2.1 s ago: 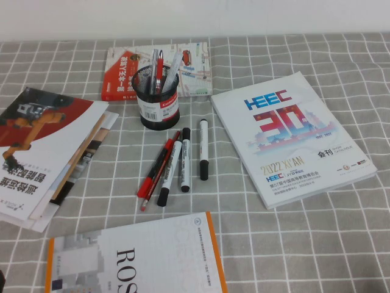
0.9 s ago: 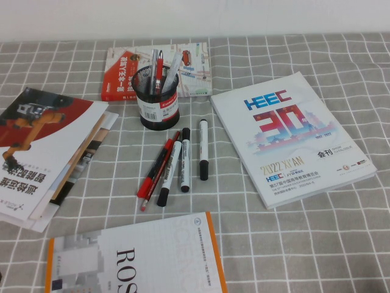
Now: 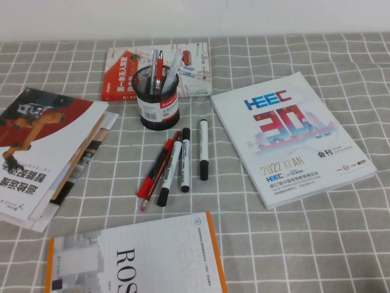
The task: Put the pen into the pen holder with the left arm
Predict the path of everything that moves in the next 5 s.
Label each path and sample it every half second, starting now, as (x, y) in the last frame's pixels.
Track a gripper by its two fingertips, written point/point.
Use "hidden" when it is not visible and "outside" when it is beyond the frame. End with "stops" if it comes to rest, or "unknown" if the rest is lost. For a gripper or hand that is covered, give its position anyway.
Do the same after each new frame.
red and black pen: (155, 168) (155, 168) (155, 168) (155, 168) (155, 168) (155, 168) (155, 168) (154, 167) (153, 167) (150, 141) (147, 108)
robot's left gripper: outside outside (72, 170)/(72, 170) (142, 166)/(142, 166) (148, 166)/(148, 166) (145, 169)/(152, 173) (144, 157)/(155, 163) (145, 165)/(155, 171) (145, 169)/(155, 174) (146, 177)/(148, 178) (144, 112)/(148, 114)

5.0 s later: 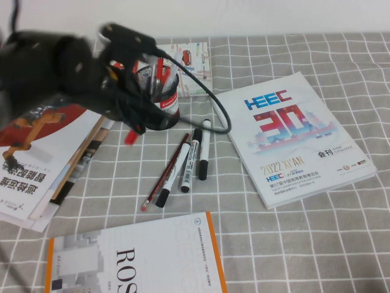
red and black pen: (147, 108) (142, 29) (134, 27) (145, 44) (153, 63) (158, 82) (160, 87) stops
robot's left gripper: (144, 112)/(148, 114) (144, 22)/(148, 23) (134, 28)/(137, 28) (147, 47)/(150, 48) (154, 63)/(157, 64) (145, 62)/(159, 66) (124, 18)/(125, 18) (52, 98)/(52, 98) outside outside outside

